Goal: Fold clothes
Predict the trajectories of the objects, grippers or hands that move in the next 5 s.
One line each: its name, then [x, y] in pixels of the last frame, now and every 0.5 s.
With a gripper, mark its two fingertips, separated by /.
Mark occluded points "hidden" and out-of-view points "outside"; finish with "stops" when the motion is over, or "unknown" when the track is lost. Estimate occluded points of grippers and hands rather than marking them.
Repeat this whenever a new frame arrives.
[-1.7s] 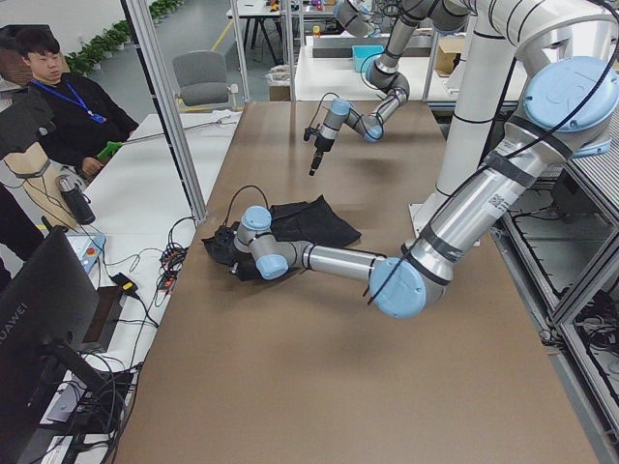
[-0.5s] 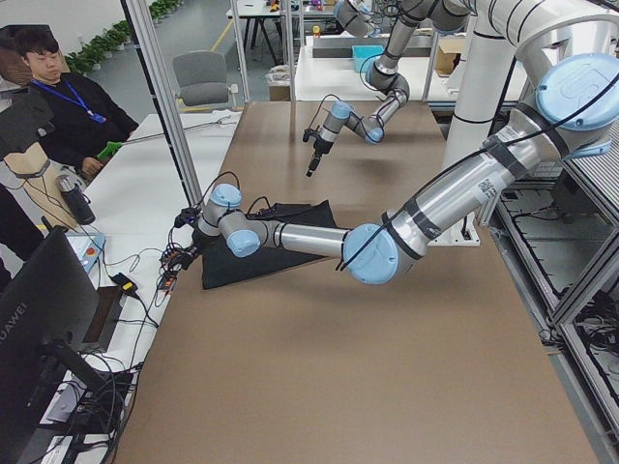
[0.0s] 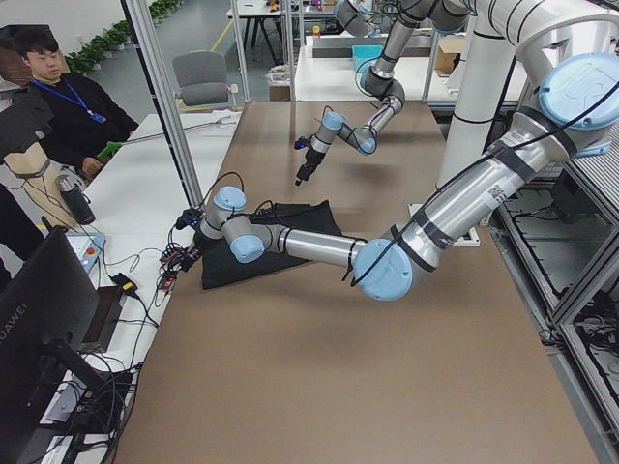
black garment: [269, 243] [269, 243] [269, 243] [270, 243] [278, 239] [286, 235] [300, 228] [310, 223] stops
left gripper: [185, 270]/[182, 266] [188, 270]/[184, 266] [190, 271]/[186, 267] [191, 272]/[188, 269] [192, 273]/[189, 269] [194, 274]/[190, 270] [200, 274]/[195, 270] [205, 273]/[200, 269] stops
right gripper: [295, 184]/[298, 186] [296, 195]/[302, 197] [298, 203]/[305, 205] [301, 205]/[305, 206] [314, 202]/[317, 203] [327, 198]/[330, 200] [336, 191]/[339, 192] [343, 185]/[346, 186] [340, 185]/[344, 186] [331, 187]/[335, 189] [322, 190]/[326, 191]

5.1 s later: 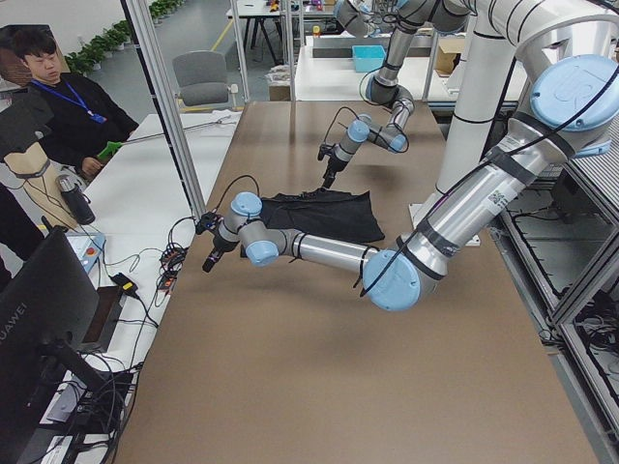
right gripper: [320, 190]/[324, 191] [313, 192]/[317, 193] [306, 193]/[310, 194] [301, 194]/[305, 195] [299, 193]/[305, 195] [297, 193]/[304, 194] [286, 198]/[291, 199] [281, 195]/[286, 196] [278, 190]/[283, 191] [283, 188]/[289, 189] [320, 195]/[327, 195]

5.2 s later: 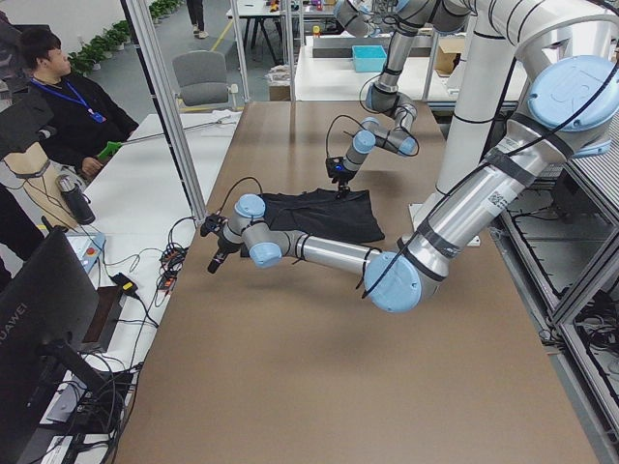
right gripper: [337, 198]/[343, 198] [347, 198]/[354, 198] [357, 198]/[364, 197] [357, 199]/[365, 198] [354, 199]/[364, 198] [355, 198]/[362, 198] [356, 198]/[362, 198] [357, 197]/[362, 197] [360, 195]/[365, 195] [364, 191]/[369, 192] [368, 187]/[374, 188]

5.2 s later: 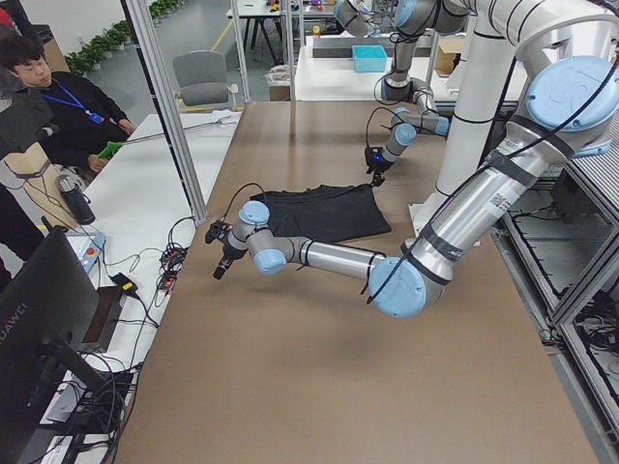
right gripper: [370, 186]/[376, 187] [364, 189]/[370, 190] [357, 192]/[364, 193] [350, 195]/[357, 195] [343, 191]/[348, 191] [337, 188]/[341, 189] [336, 190]/[340, 191] [334, 192]/[339, 193] [331, 194]/[337, 194] [321, 191]/[327, 191] [311, 188]/[317, 188]

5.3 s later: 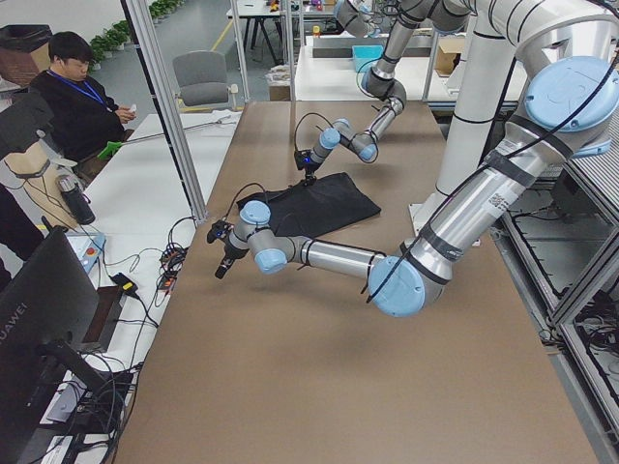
black garment: [307, 210] [306, 209] [305, 209] [305, 209] [305, 209] [305, 209] [304, 208] [299, 204] stops
right gripper: [305, 186]/[309, 186] [299, 185]/[304, 186] [293, 185]/[299, 186] [288, 186]/[295, 187] [286, 192]/[293, 193] [284, 199]/[291, 199] [280, 190]/[285, 191] [275, 183]/[280, 184] [270, 181]/[278, 181] [268, 182]/[274, 183] [267, 183]/[271, 184]

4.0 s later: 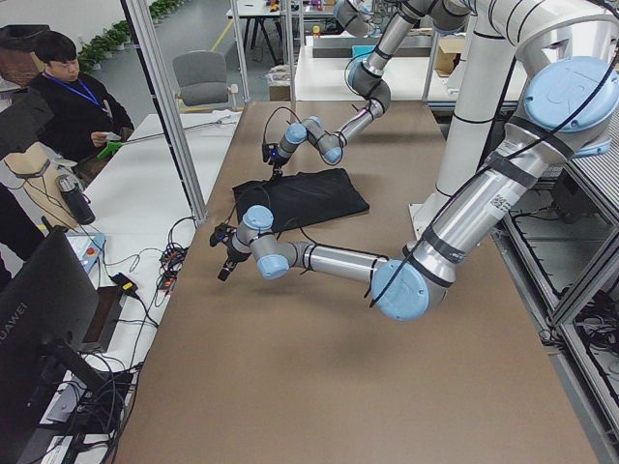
left gripper: [223, 281]/[218, 278] [223, 281]/[218, 278] [224, 281]/[218, 278] [225, 281]/[219, 278] [228, 279]/[222, 276] [234, 275]/[228, 272] [240, 271]/[234, 268] [272, 252]/[266, 250] [289, 242]/[283, 240] [294, 239]/[288, 237] [299, 236]/[293, 234]
right gripper: [270, 181]/[278, 181] [268, 183]/[274, 183] [266, 183]/[271, 184] [265, 182]/[269, 183] [263, 180]/[267, 181] [260, 175]/[265, 176] [258, 171]/[262, 171] [262, 169]/[267, 169] stops

